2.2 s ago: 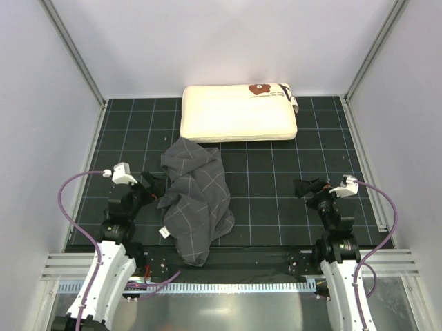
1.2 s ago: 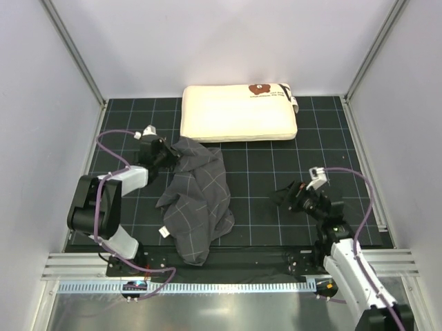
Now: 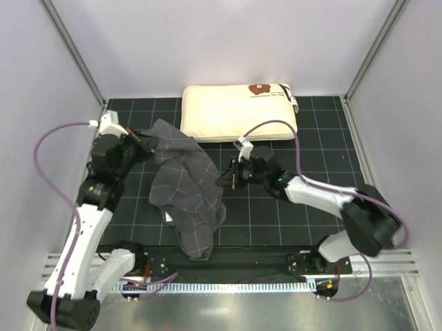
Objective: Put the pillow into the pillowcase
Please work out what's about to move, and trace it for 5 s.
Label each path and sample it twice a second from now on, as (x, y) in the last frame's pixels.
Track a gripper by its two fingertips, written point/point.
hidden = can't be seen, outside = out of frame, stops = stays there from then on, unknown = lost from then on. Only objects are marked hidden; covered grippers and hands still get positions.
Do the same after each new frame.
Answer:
dark grey checked pillowcase: (186, 185) (222, 172) (277, 207) (245, 196) (246, 197) (224, 186) (205, 186) (199, 192) (198, 190) (198, 188) (159, 187)
robot's left gripper: (157, 138)/(157, 138) (96, 149)/(99, 147) (135, 163)/(153, 152) (177, 172)/(190, 166) (210, 180)/(221, 178) (199, 148)/(199, 148) (182, 143)/(182, 143) (173, 142)/(173, 142) (177, 142)/(177, 142) (176, 142)/(176, 142) (124, 119)/(124, 119)
robot's right gripper: (217, 182)/(217, 182) (268, 155)/(268, 154) (261, 168)/(262, 167) (260, 159)/(260, 159) (257, 159)/(258, 159) (258, 157)/(258, 157) (246, 159)/(260, 154) (238, 207)/(253, 200) (206, 247)/(219, 227) (202, 226)/(206, 222) (186, 228)/(187, 227)

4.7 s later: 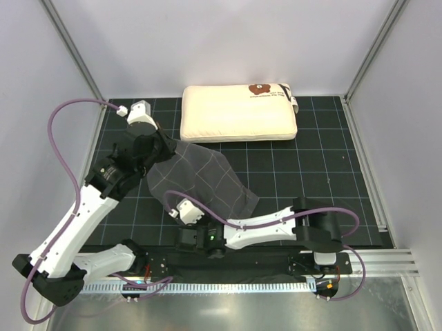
dark grey checked pillowcase: (198, 188) (137, 187) (177, 185) (177, 181) (132, 177) (115, 179) (161, 190) (184, 197) stops
robot's left gripper: (173, 141)/(173, 141) (83, 114)/(83, 114) (188, 99)/(188, 99) (201, 128)/(201, 128) (95, 109)/(95, 109) (78, 76)/(79, 76) (197, 140)/(197, 140) (219, 123)/(239, 120) (171, 143)/(192, 134) (153, 163)/(173, 152) (156, 171)/(175, 160)
robot's right gripper: (208, 223)/(208, 222) (192, 214)/(192, 213) (264, 163)/(265, 163) (262, 190)/(263, 190) (177, 200)/(178, 200) (172, 194)/(172, 193) (238, 214)/(238, 214) (250, 203)/(263, 203) (227, 178)/(244, 172) (199, 173)/(215, 166) (210, 165)/(211, 165)

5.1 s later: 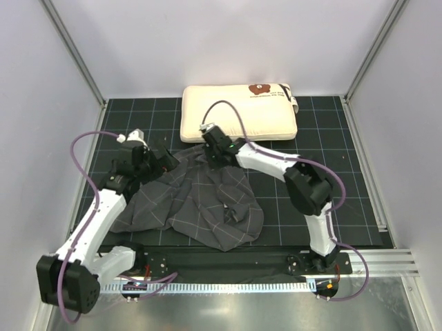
cream pillow with bear print: (239, 113) (239, 113) (239, 113) (241, 112) (304, 135) (319, 144) (320, 146) (326, 143) (331, 145) (332, 151) (324, 173)
dark grey checked pillowcase: (185, 198) (191, 196) (194, 195) stops
robot's left gripper: (158, 172)/(177, 161) (175, 173)/(195, 165) (172, 148)/(191, 137) (187, 129)/(198, 119) (247, 129)/(257, 125) (224, 128)/(242, 121) (203, 154)/(225, 152) (211, 180)/(234, 187) (218, 205)/(237, 216) (224, 223)/(227, 225) (220, 207)/(220, 207)
robot's right gripper: (213, 165)/(214, 164) (254, 142)/(262, 144) (262, 125)/(281, 132) (290, 120)/(291, 121) (322, 126)/(339, 143) (281, 125)/(302, 133) (263, 137)/(282, 138) (290, 129)/(291, 129) (306, 138)/(308, 138) (311, 144)/(312, 144) (297, 173)/(298, 174)

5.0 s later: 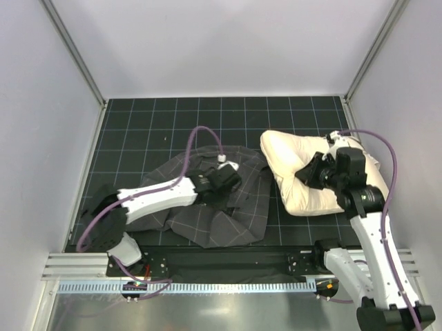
cream pillow with bear print: (323, 174) (310, 195) (303, 205) (301, 201) (298, 190) (300, 187) (300, 186) stops
dark grey checked pillowcase: (195, 198) (194, 197) (191, 196) (189, 195) (186, 193) (185, 194) (185, 195) (185, 198) (185, 198) (194, 199) (201, 201)
robot's left gripper: (220, 206)/(220, 206) (209, 202)/(210, 202) (210, 198)/(210, 198) (224, 212)/(224, 212) (237, 216)/(237, 216) (249, 215)/(249, 215) (254, 216)/(254, 216) (258, 211)/(276, 222) (220, 184)/(242, 189) (248, 186)/(248, 187) (270, 194)/(270, 194)
robot's right gripper: (297, 173)/(298, 174) (281, 203)/(282, 203) (273, 225)/(274, 225) (259, 210)/(261, 210) (247, 178)/(249, 178) (241, 175)/(247, 176) (275, 157)/(292, 163) (274, 182)/(290, 187) (277, 179)/(294, 184) (277, 187)/(281, 187) (280, 175)/(294, 179)

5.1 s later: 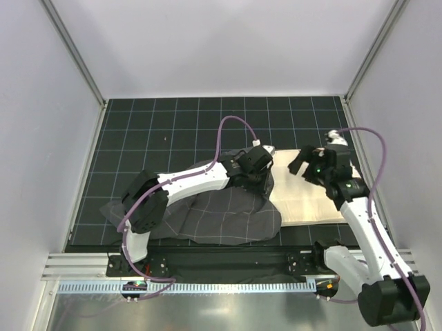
cream pillow with bear print: (305, 187) (305, 187) (297, 187) (251, 187) (235, 189) (232, 188) (230, 188) (227, 186) (233, 184) (241, 181) (238, 180)
dark grey checked pillowcase: (202, 202) (201, 202) (200, 201) (176, 197) (169, 192) (166, 192) (165, 193) (166, 188) (180, 172) (176, 167) (178, 163)
robot's left gripper: (266, 194)/(266, 194) (261, 191)/(261, 191) (257, 186)/(257, 186) (241, 174)/(241, 174) (256, 179)/(256, 179) (213, 169)/(229, 174) (211, 152)/(235, 157) (217, 152)/(218, 152) (266, 162)/(266, 162) (235, 156)/(255, 165) (182, 187)/(207, 191)
robot's right gripper: (290, 166)/(311, 175) (350, 166)/(365, 188) (335, 171)/(346, 186) (287, 180)/(288, 180) (272, 189)/(273, 189) (271, 180)/(293, 186) (270, 186)/(289, 193) (267, 189)/(269, 189) (268, 189)/(269, 190) (280, 186)/(287, 188) (261, 194)/(280, 190)

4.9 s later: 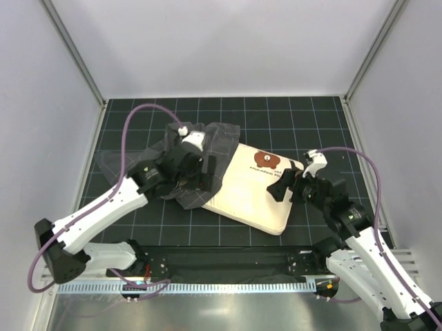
cream pillow with bear print: (238, 180) (238, 180) (238, 180) (233, 174) (227, 165) (223, 158) (222, 154) (224, 153) (229, 166) (233, 181) (234, 189)
dark grey checked pillowcase: (178, 163) (178, 163) (178, 163) (174, 153) (174, 141) (178, 127) (184, 117) (182, 120) (179, 146) (178, 169) (180, 175)
robot's left gripper: (188, 176)/(213, 182) (170, 197)/(194, 194) (167, 197)/(189, 191) (168, 200)/(190, 195) (162, 187)/(184, 181) (177, 166)/(198, 161) (183, 136)/(183, 136) (210, 138)/(211, 138) (230, 155)/(230, 155) (226, 137)/(226, 137) (236, 156)/(236, 156)
robot's right gripper: (268, 188)/(288, 187) (230, 216)/(247, 199) (236, 207)/(244, 198) (224, 185)/(226, 183) (220, 169)/(223, 169) (224, 154)/(225, 154) (226, 150)/(227, 151) (225, 141)/(226, 142) (235, 130)/(236, 132) (258, 133)/(270, 138) (286, 169)/(306, 180)

